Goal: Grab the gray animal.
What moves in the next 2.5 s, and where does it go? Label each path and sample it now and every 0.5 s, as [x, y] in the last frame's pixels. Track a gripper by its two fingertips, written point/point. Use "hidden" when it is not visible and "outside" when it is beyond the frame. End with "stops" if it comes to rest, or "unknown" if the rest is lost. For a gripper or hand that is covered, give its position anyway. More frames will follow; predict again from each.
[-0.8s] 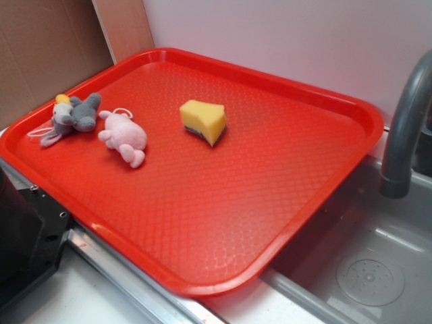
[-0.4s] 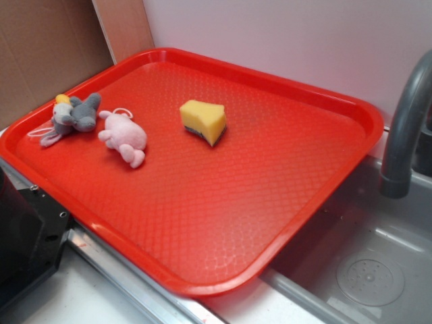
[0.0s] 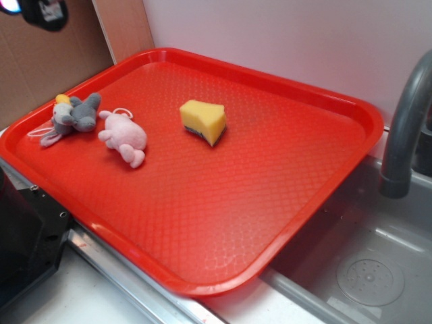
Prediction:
gray plush bunny: [73, 117] [73, 117] [73, 117] [73, 117] [84, 119] [87, 88]
robot's right gripper: [22, 17]/[58, 29] [93, 43]/[105, 74] [60, 65]/[68, 93] [64, 94]/[66, 120] [87, 116]/[88, 142] [91, 100]/[96, 118]

